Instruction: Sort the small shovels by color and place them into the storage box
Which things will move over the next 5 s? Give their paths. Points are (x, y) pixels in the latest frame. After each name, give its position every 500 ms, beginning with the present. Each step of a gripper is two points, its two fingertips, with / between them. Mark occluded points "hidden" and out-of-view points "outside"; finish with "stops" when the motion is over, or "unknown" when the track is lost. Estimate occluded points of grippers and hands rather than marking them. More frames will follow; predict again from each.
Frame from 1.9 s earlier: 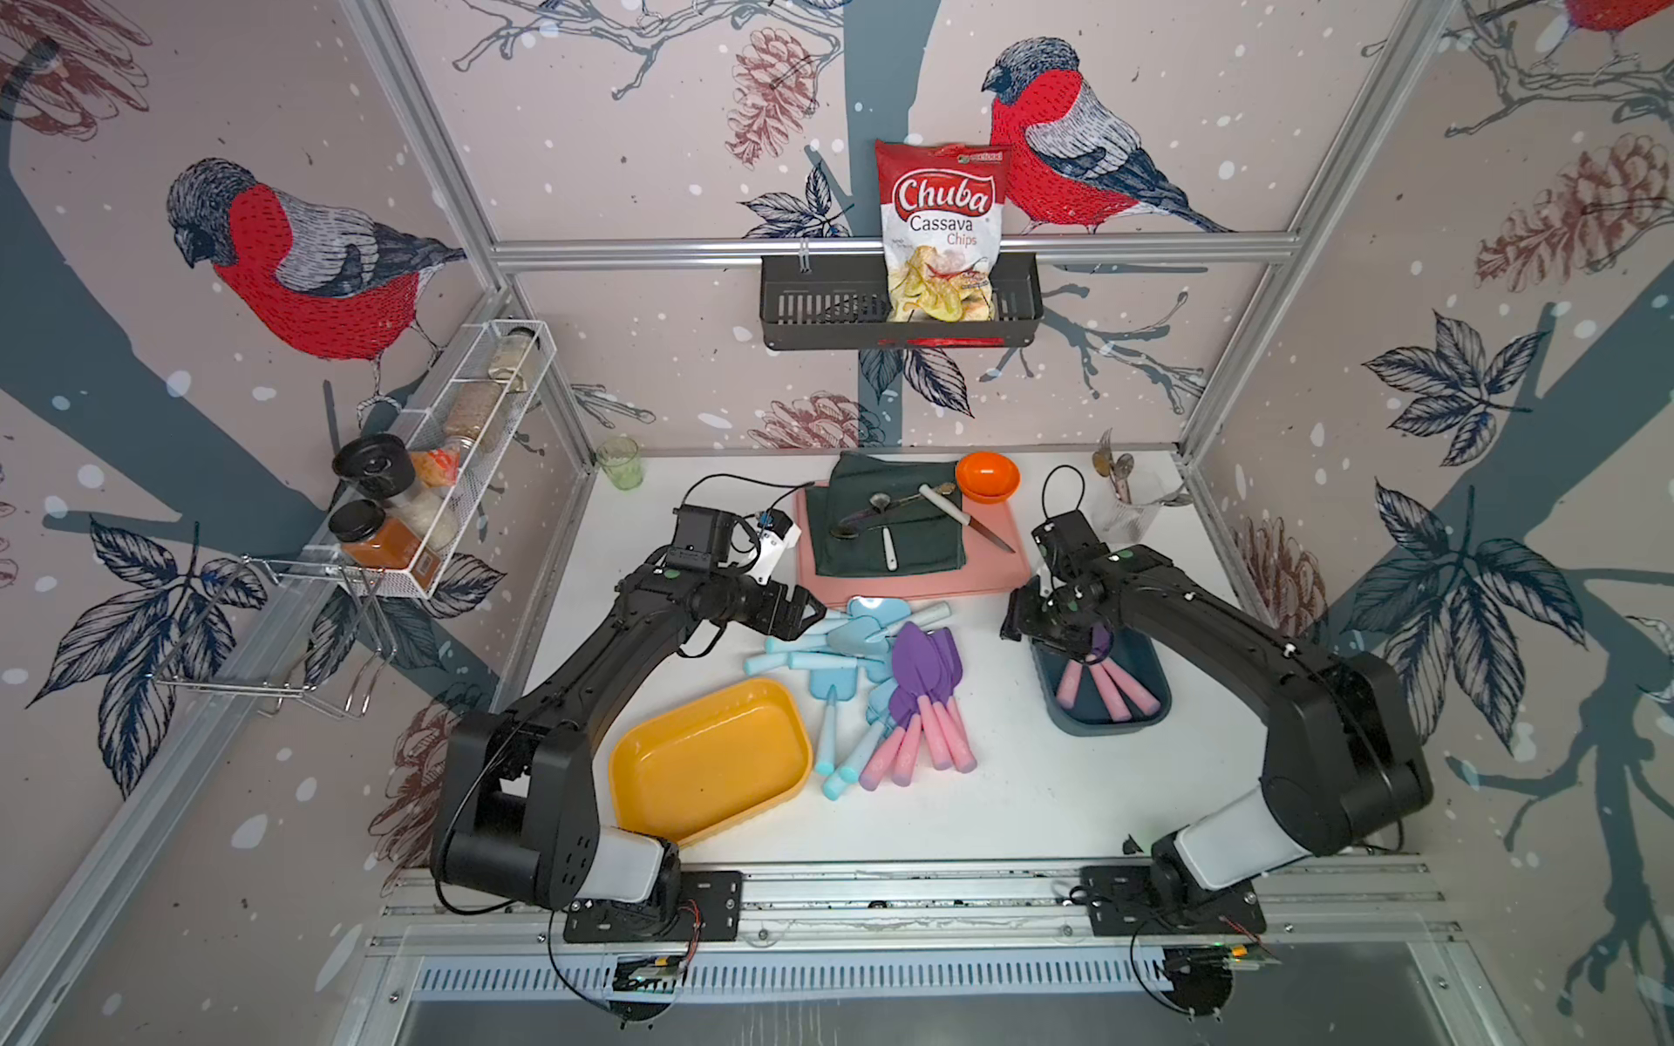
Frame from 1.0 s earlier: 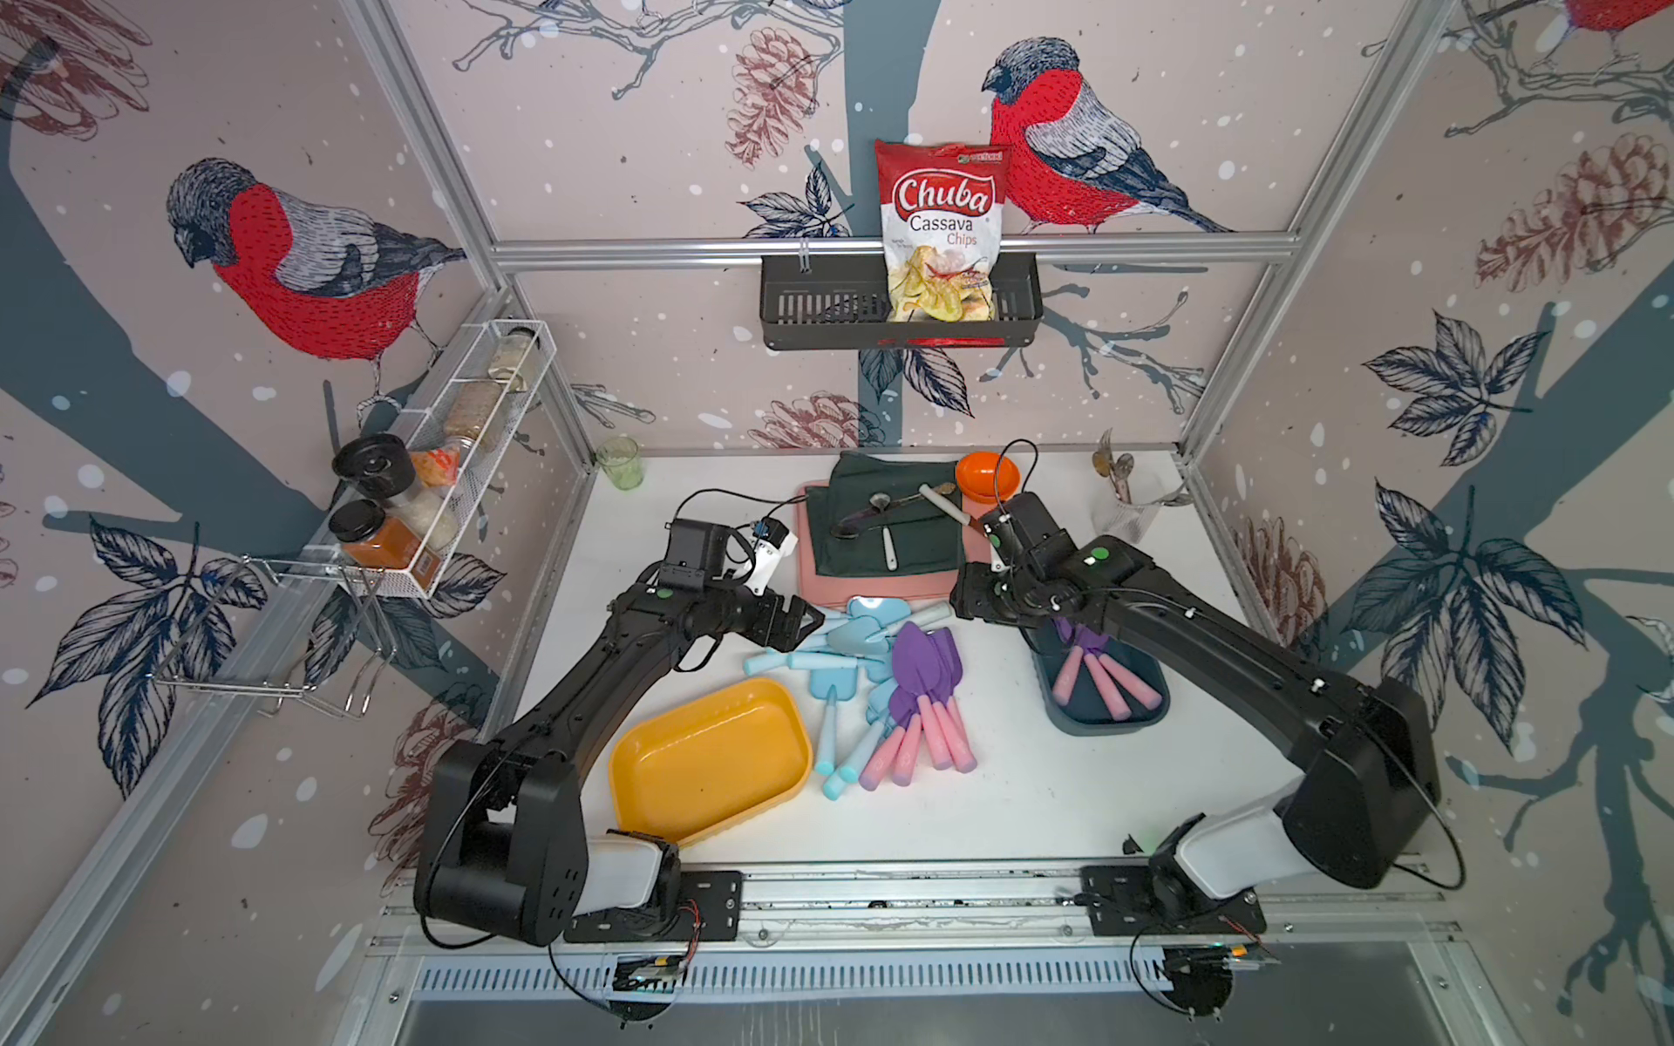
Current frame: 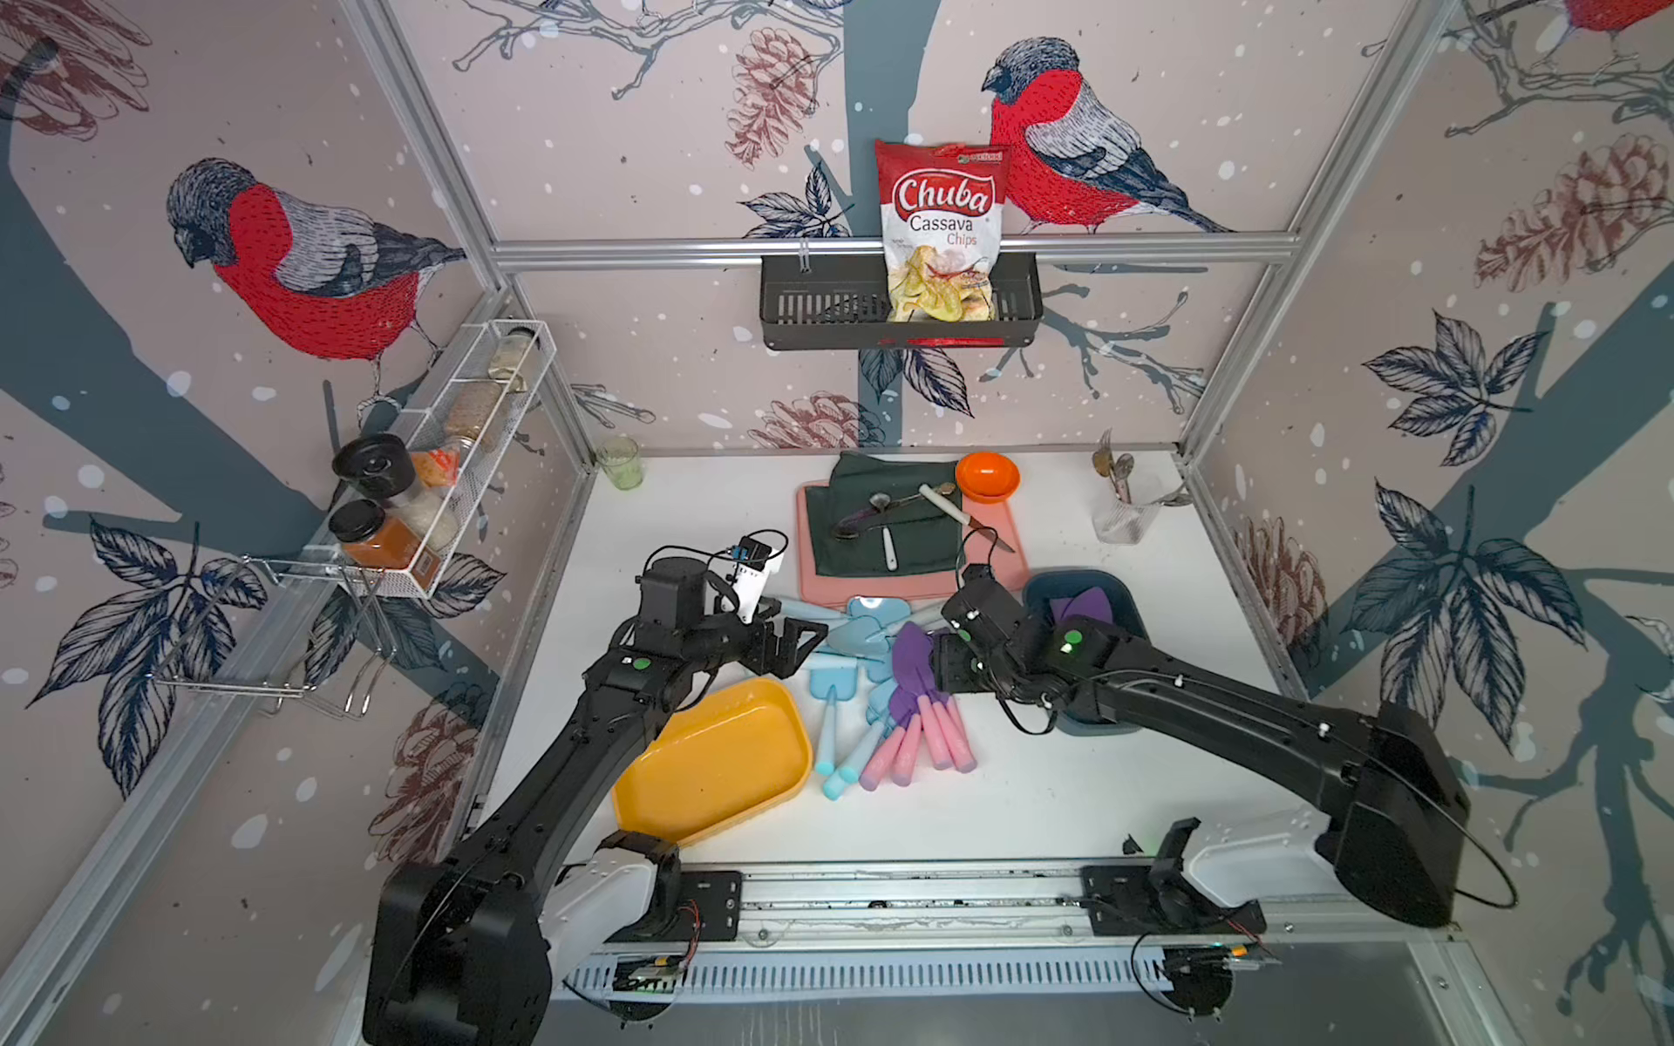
purple square shovel with pink handle: (952, 693) (952, 693) (952, 693) (957, 691) (960, 690) (962, 688) (966, 685) (970, 681) stops
purple square shovel with pink handle: (942, 706) (942, 706) (942, 706) (943, 703) (947, 704) (947, 712) (942, 721) (942, 730) (950, 738) (960, 734) (968, 735)
robot's right gripper: (931, 660)/(971, 659) (929, 659)/(969, 659) (928, 700)/(960, 698) (899, 710)/(924, 705) (916, 708)/(946, 705) (919, 713)/(945, 712) (919, 711)/(938, 710) (917, 705)/(936, 705) (935, 725)/(958, 725) (934, 711)/(944, 711) (946, 685)/(957, 685)

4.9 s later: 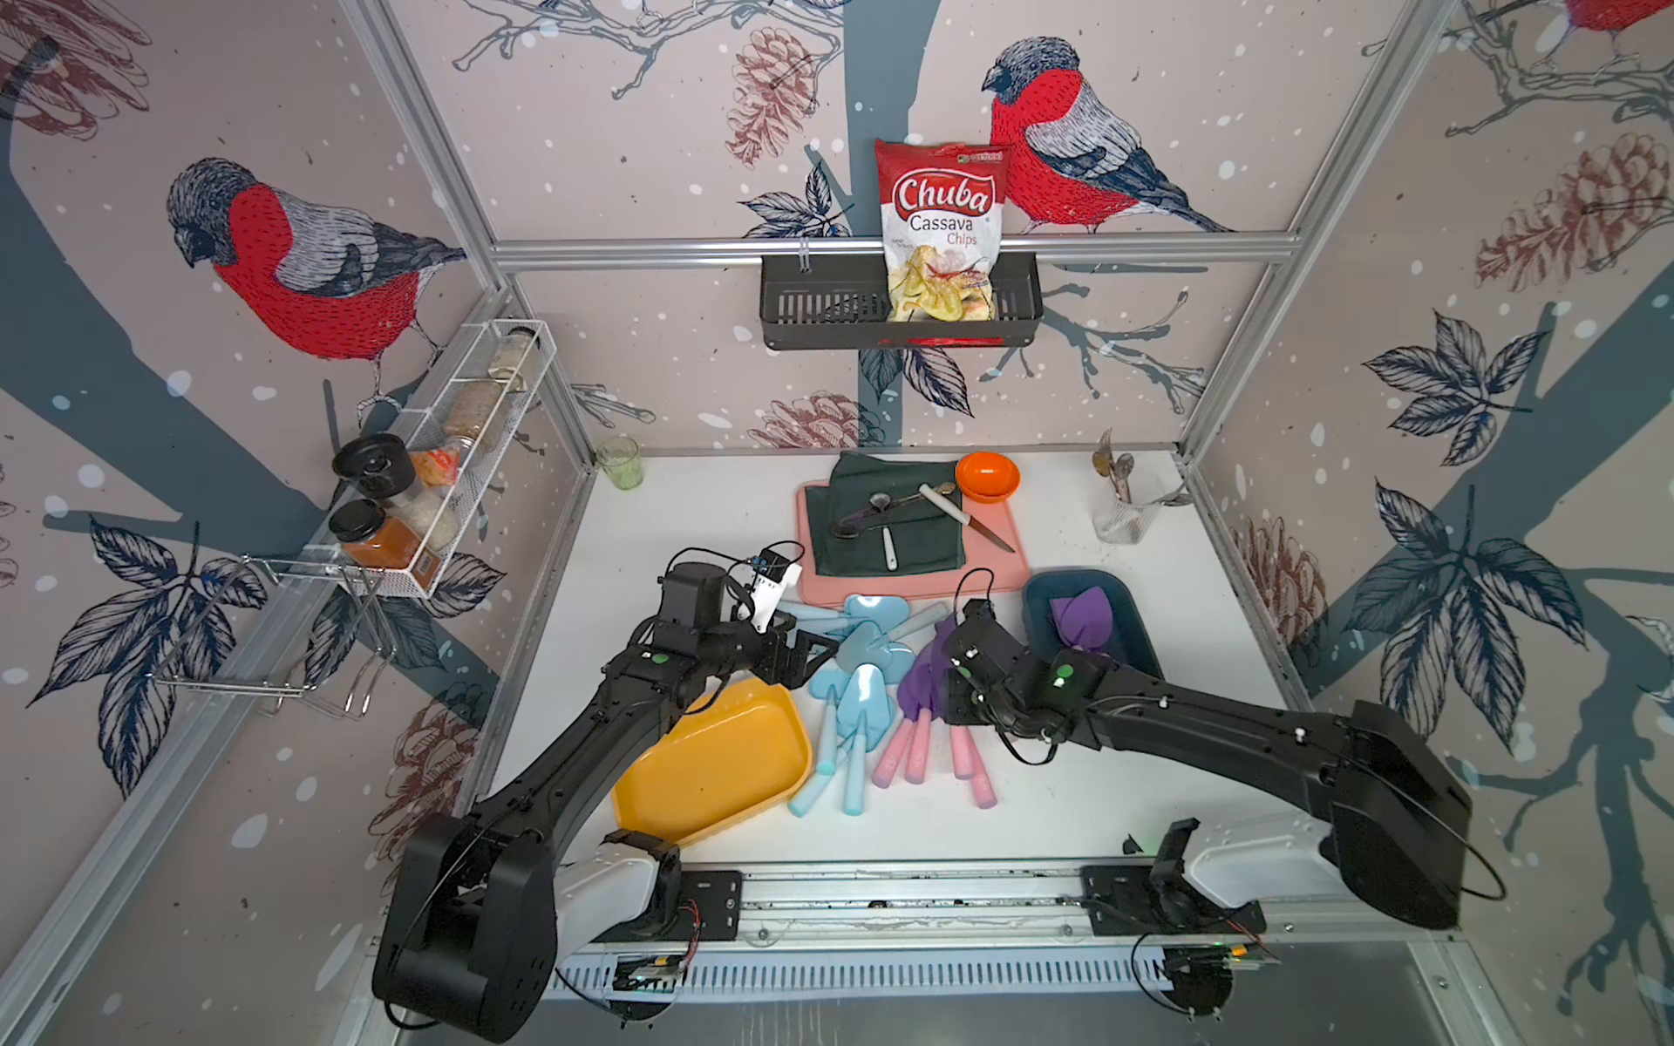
purple pointed shovel with pink handle: (952, 690) (944, 634) (926, 608) (906, 594) (902, 588) (905, 588) (905, 588) (918, 582) (1045, 591) (1083, 638) (1074, 644)
robot's left gripper: (795, 621)/(836, 646) (861, 644)/(885, 674) (884, 657)/(898, 680) (892, 661)/(901, 677) (897, 663)/(901, 671) (901, 662)/(903, 668) (901, 662)/(903, 669) (900, 652)/(905, 664) (868, 634)/(894, 662) stops
robot's right gripper: (945, 693)/(956, 693) (941, 612)/(951, 614) (904, 604)/(913, 605) (890, 589)/(899, 590) (918, 606)/(943, 605) (897, 608)/(915, 602) (888, 602)/(902, 597) (895, 593)/(903, 591) (1065, 615)/(1076, 619) (1086, 659)/(1099, 665) (1073, 663)/(1096, 671)

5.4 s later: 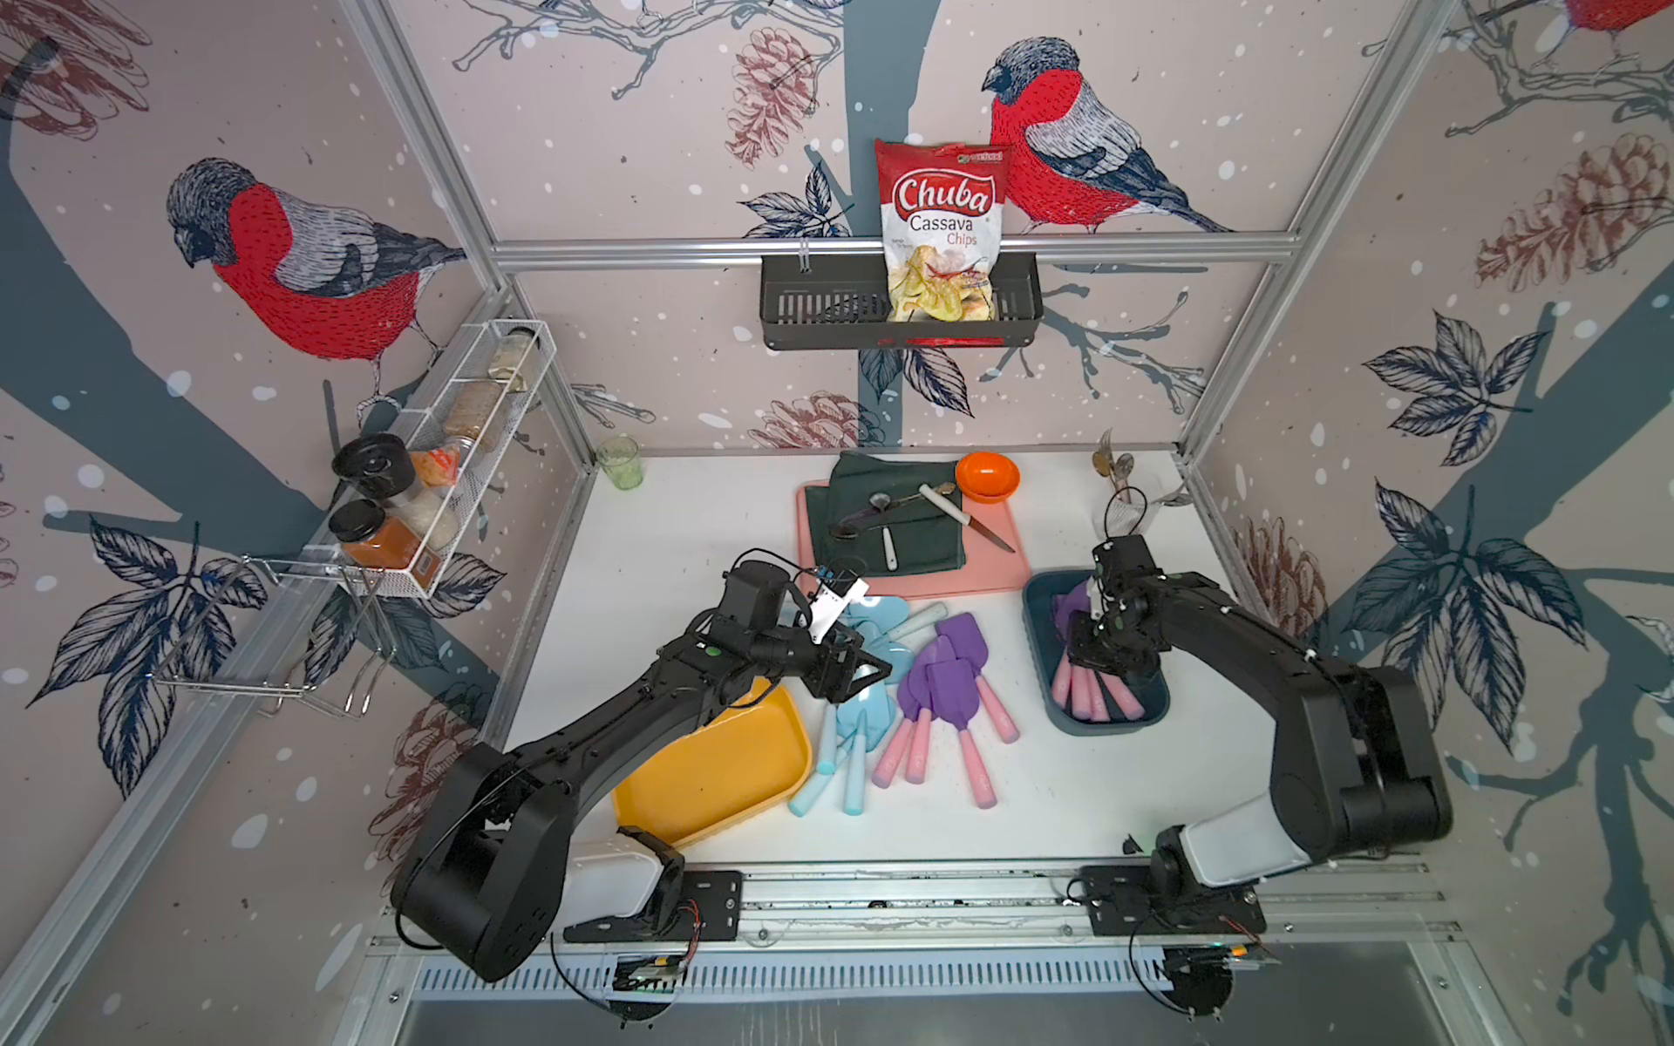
purple square shovel with pink handle: (981, 675) (981, 675) (981, 675) (981, 674) (981, 673) (981, 672) (1038, 642) (1081, 628) (1057, 656) stops
robot's right gripper: (1070, 660)/(1083, 663) (1066, 640)/(1092, 644) (1068, 663)/(1078, 665) (1071, 639)/(1099, 643) (993, 672)/(1020, 669) (980, 697)/(1003, 694) (998, 674)/(1012, 673) (1077, 642)/(1092, 646) (1057, 656)/(1083, 661) (1000, 665)/(1027, 664) (954, 760)/(981, 758)

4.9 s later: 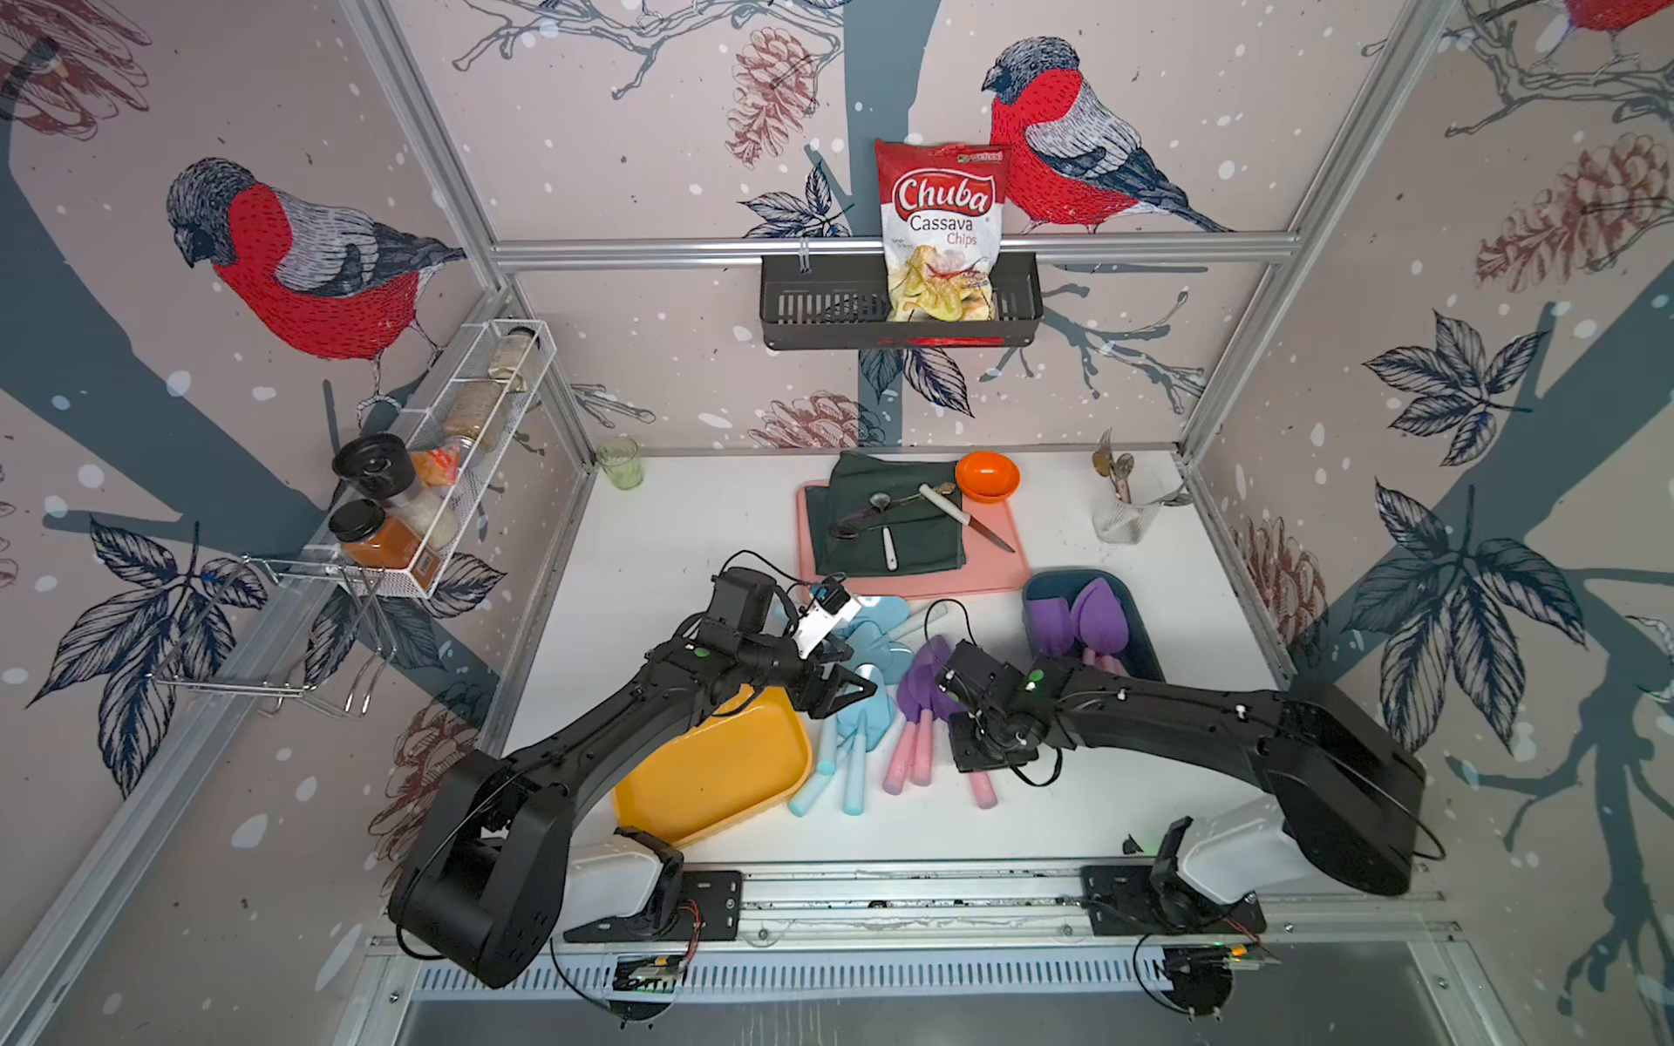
purple square shovel with pink handle: (968, 735) (1007, 683) (1049, 635) (1083, 641) (1073, 654) stops
purple pointed shovel with pink handle: (929, 709) (929, 709) (929, 709) (929, 709) (929, 709) (929, 709) (929, 709) (929, 709) (933, 709) (939, 686) (928, 635)
robot's right gripper: (956, 756)/(983, 753) (964, 756)/(978, 755) (1040, 656)/(1055, 660) (1077, 662)/(1093, 666) (1062, 653)/(1089, 658) (1054, 658)/(1081, 661) (1014, 659)/(1042, 662) (924, 736)/(953, 739) (922, 743)/(943, 746) (931, 724)/(945, 726) (909, 660)/(921, 662)

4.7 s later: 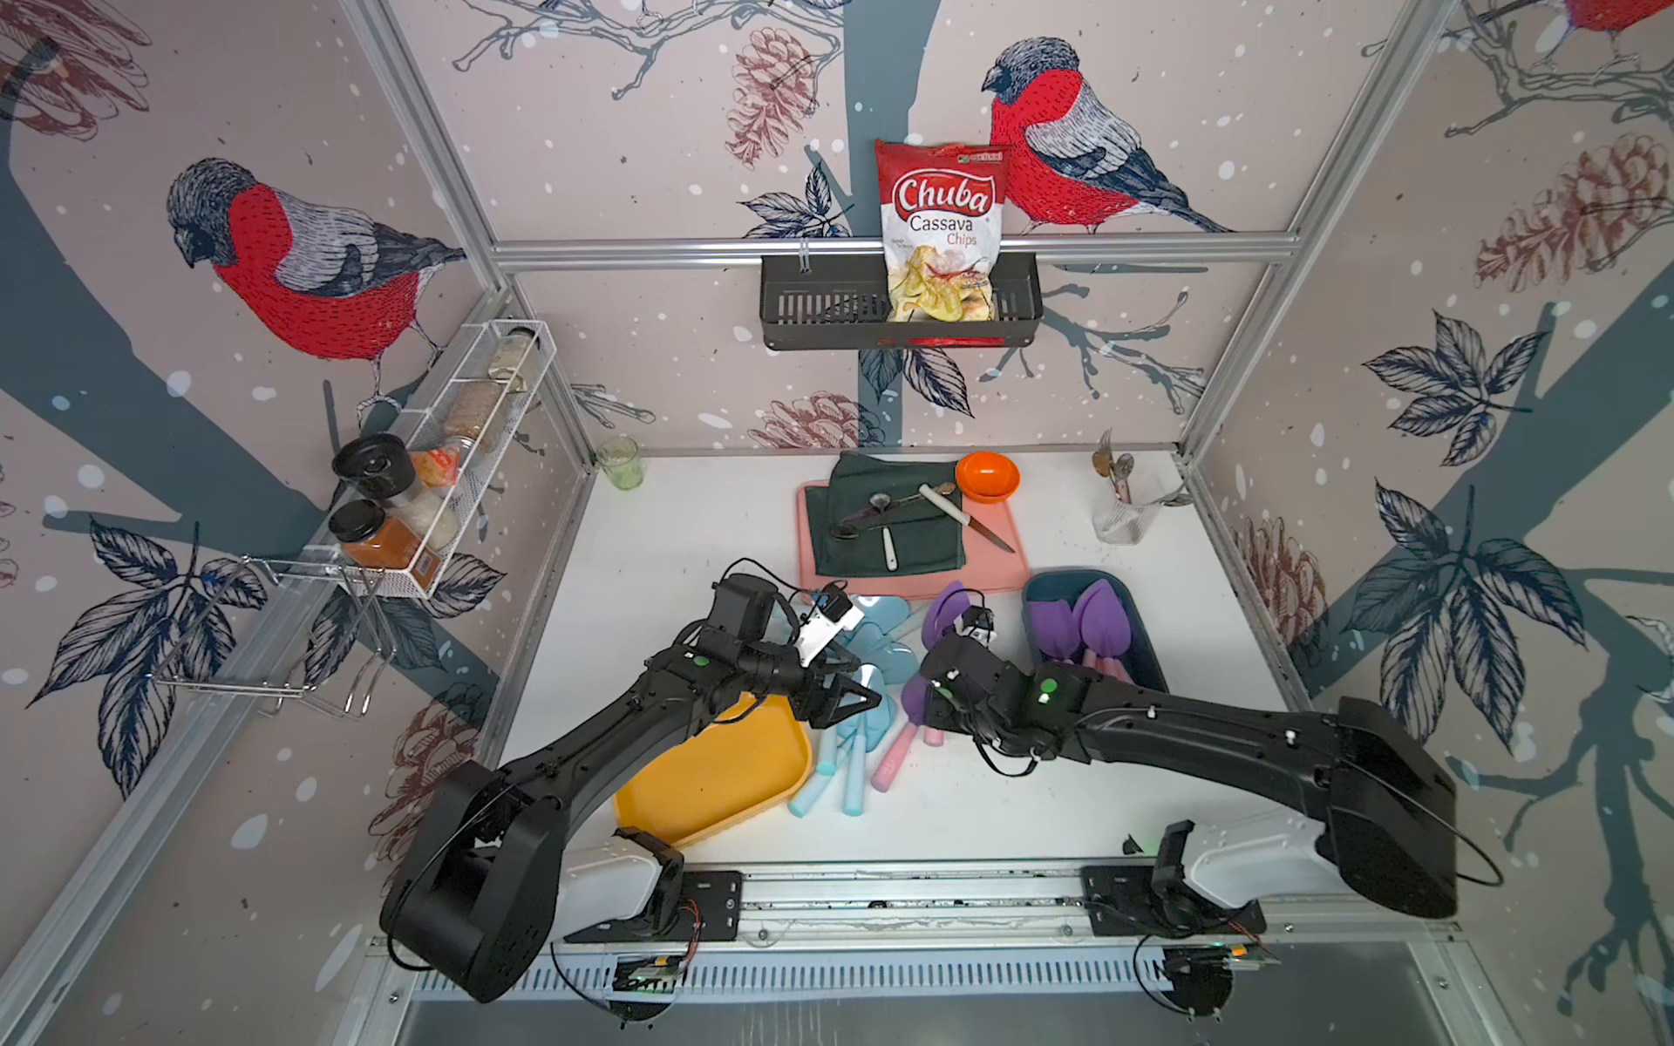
purple pointed shovel with pink handle: (942, 664) (921, 620) (913, 615) (916, 612) (917, 602) (932, 590) (991, 614) (1049, 637) (1069, 649) stops
robot's left gripper: (860, 664)/(878, 699) (877, 674)/(892, 702) (887, 687)/(890, 692) (893, 687)/(897, 694) (896, 686)/(899, 693) (890, 667)/(903, 688) (868, 653)/(889, 684) (866, 656)/(888, 687) (866, 656)/(888, 688) (861, 645)/(883, 678) (898, 691)/(916, 720)
robot's right gripper: (928, 696)/(942, 698) (899, 652)/(911, 654) (884, 646)/(895, 647) (904, 629)/(923, 630) (901, 620)/(909, 621) (929, 586)/(937, 587) (1078, 641)/(1089, 644) (1066, 661)/(1077, 664) (1052, 652)/(1074, 658) (1029, 626)/(1052, 629) (999, 651)/(1018, 658)

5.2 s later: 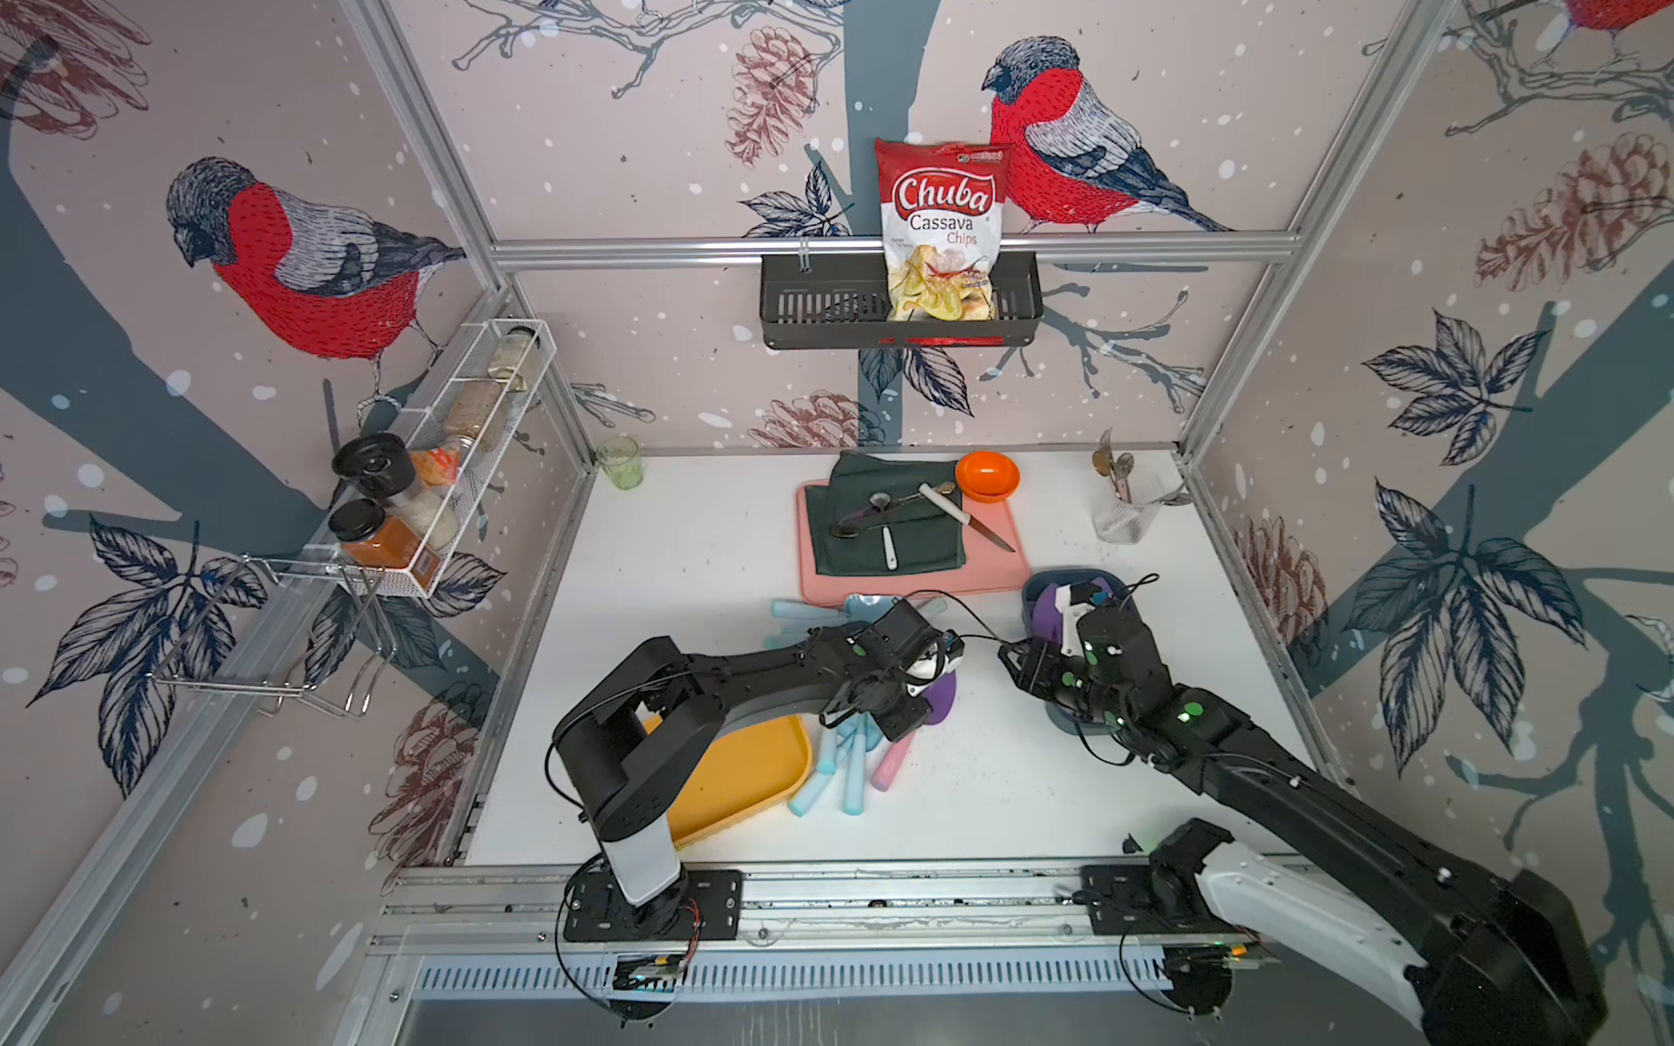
purple pointed shovel with pink handle: (918, 724) (916, 722) (917, 719) (911, 719) (903, 664) (892, 576) (876, 581) (871, 583) (900, 572) (925, 595) (930, 628)
robot's left gripper: (903, 697)/(921, 723) (911, 709)/(927, 731) (910, 712)/(922, 730) (905, 722)/(909, 727) (910, 658)/(917, 665) (895, 576)/(903, 578) (874, 580)/(883, 579) (872, 580)/(881, 579) (865, 576)/(897, 576) (876, 564)/(904, 586) (895, 581)/(908, 614)
robot's right gripper: (1000, 653)/(1018, 660) (1016, 658)/(1034, 665) (1019, 658)/(1037, 666) (1020, 655)/(1041, 664) (1061, 635)/(1079, 646) (971, 661)/(992, 664) (900, 637)/(922, 639) (863, 626)/(882, 629) (880, 619)/(887, 620) (935, 638)/(943, 635) (942, 687)/(947, 680)

